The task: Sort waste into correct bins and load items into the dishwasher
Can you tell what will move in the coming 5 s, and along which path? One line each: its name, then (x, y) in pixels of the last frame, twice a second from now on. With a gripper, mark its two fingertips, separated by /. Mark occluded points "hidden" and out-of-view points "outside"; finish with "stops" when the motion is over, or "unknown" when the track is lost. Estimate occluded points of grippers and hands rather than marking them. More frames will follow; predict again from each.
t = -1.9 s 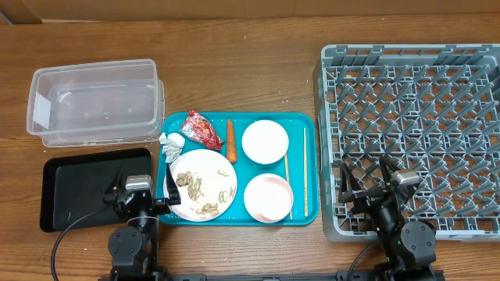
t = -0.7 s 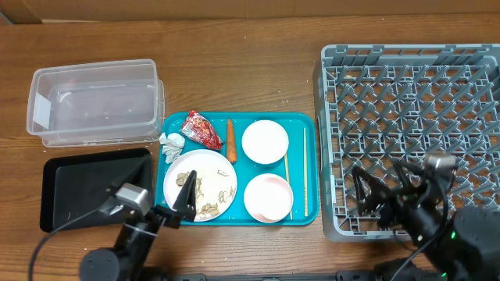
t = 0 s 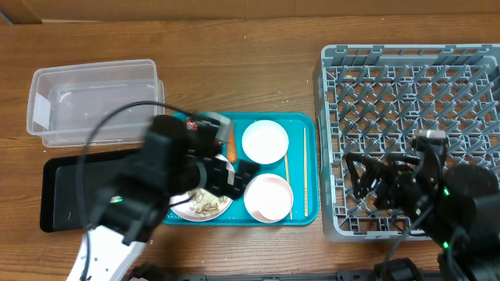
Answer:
white cup: (273, 201) (273, 201) (273, 180) (273, 159) (274, 143) (279, 142) (285, 144) (301, 146) (363, 161) (389, 185) (378, 180)
robot's left gripper: (223, 151)/(258, 167) (242, 172)/(276, 192) (249, 185)/(265, 194) (264, 175)/(264, 175) (266, 134)/(266, 134) (277, 133)/(277, 133) (280, 135)/(280, 135) (295, 121)/(294, 140) (280, 107)/(282, 118) (267, 119)/(282, 124) (253, 131)/(274, 138)
robot's right gripper: (347, 156)/(386, 156) (354, 143)/(392, 155) (354, 147)/(392, 160) (354, 147)/(392, 161) (319, 152)/(342, 144) (295, 164)/(302, 151) (291, 167)/(298, 149) (295, 167)/(305, 152) (360, 180)/(383, 186) (379, 190)/(403, 203) (371, 179)/(394, 190)

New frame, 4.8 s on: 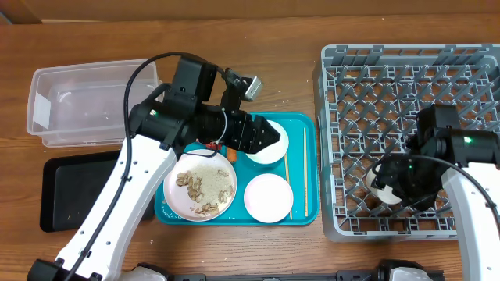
white cup: (384, 184) (371, 176) (357, 167) (354, 162) stops
white bowl: (265, 142) (265, 142) (265, 142) (265, 142) (265, 142) (265, 142) (265, 142) (267, 138) (292, 117) (371, 87) (409, 87)
robot's left gripper: (258, 131)/(278, 137) (253, 130)/(274, 137) (252, 131)/(274, 138) (251, 137)/(272, 145) (235, 144)/(256, 150) (174, 120)/(213, 117) (151, 136)/(199, 129) stops
robot's right gripper: (375, 186)/(399, 198) (362, 171)/(385, 181) (355, 170)/(378, 180) (358, 142)/(392, 154) (375, 137)/(413, 150) (299, 141)/(330, 141) (281, 141)/(303, 142) (285, 143)/(288, 143) (308, 110)/(308, 110) (416, 93)/(416, 93) (419, 100)/(420, 100)

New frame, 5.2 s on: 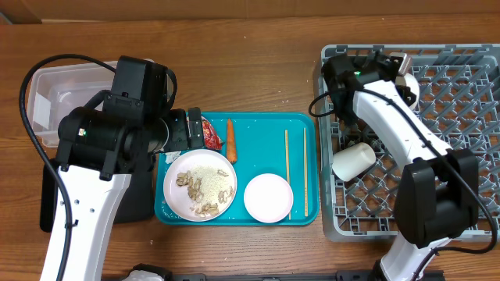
white bowl: (405, 92) (402, 93) (395, 97) (381, 105) (367, 114) (362, 116) (359, 118) stops
pink bowl: (268, 198) (268, 198) (268, 198) (268, 198) (268, 198) (266, 196) (264, 194) (262, 191) (262, 189) (263, 188) hidden
robot's right gripper: (414, 102)/(414, 102) (407, 101)/(407, 101) (413, 101)/(413, 101) (395, 101)/(397, 101) (357, 114)/(380, 112) (279, 151)/(304, 145) (279, 194)/(300, 187) (285, 182)/(288, 181) (277, 177)/(292, 172) (287, 181)/(287, 181) (365, 96)/(365, 96)

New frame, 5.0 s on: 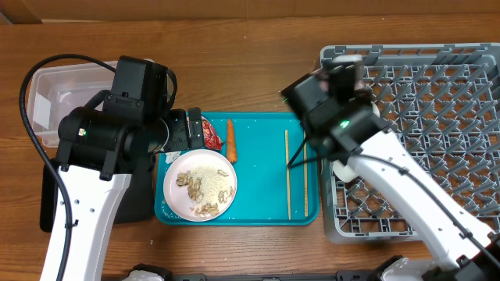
pink bowl: hidden (477, 88) (459, 98) (439, 106) (419, 114) (407, 119) stops
wooden chopstick: (287, 175) (287, 175) (287, 175) (287, 175) (287, 175) (287, 175) (287, 175) (289, 175) (309, 153) (341, 118) hidden
robot's right gripper: (365, 96)/(365, 96) (482, 99)/(482, 99) (465, 111)/(465, 111) (440, 110)/(445, 110) (384, 113)/(406, 111) (308, 134)/(326, 134) (284, 170)/(300, 169) (292, 175)/(293, 175) (291, 131)/(291, 130) (342, 118)/(343, 118) (292, 143)/(304, 140)

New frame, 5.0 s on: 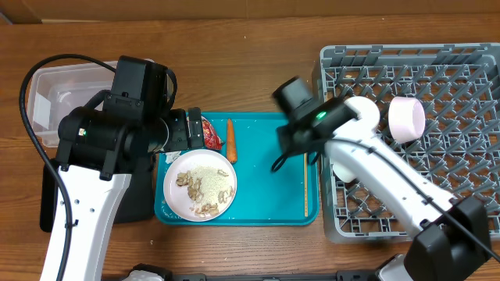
wooden chopstick: (305, 172) (305, 172) (295, 170) (299, 141) (341, 111) (333, 118) stops
robot's left gripper: (151, 136)/(199, 129) (151, 136)/(199, 129) (151, 136)/(199, 129) (151, 136)/(199, 129) (151, 136)/(199, 129) (151, 136)/(199, 129) (151, 136)/(199, 129) (151, 136)/(199, 129) (179, 127)/(213, 120) (231, 142)/(255, 143) (227, 141)/(247, 141)
robot's right gripper: (292, 143)/(304, 140) (295, 166)/(311, 163) (298, 172)/(298, 172) (298, 126)/(298, 126) (342, 104)/(343, 104) (332, 98)/(352, 97) (348, 129)/(397, 125) (350, 143)/(399, 139) (346, 139)/(394, 136) (337, 135)/(383, 132) (378, 157)/(432, 142)

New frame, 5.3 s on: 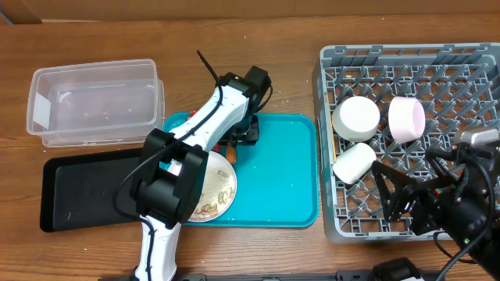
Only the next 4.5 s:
orange carrot: (231, 141) (232, 142) (235, 142) (215, 134) (165, 158) (129, 189) (119, 194) (115, 191) stops
red snack wrapper: (202, 130) (202, 130) (202, 130) (202, 130) (202, 130) (202, 130) (202, 130) (202, 131) (202, 127) (189, 106)
robot's left gripper: (228, 144)/(244, 144) (228, 143)/(241, 142) (233, 142)/(238, 141) (225, 130)/(228, 130) (147, 150)/(149, 148) (117, 194)/(120, 189) (131, 148)/(151, 133) (203, 124)/(227, 120) (211, 132)/(211, 132) (204, 91)/(204, 91)

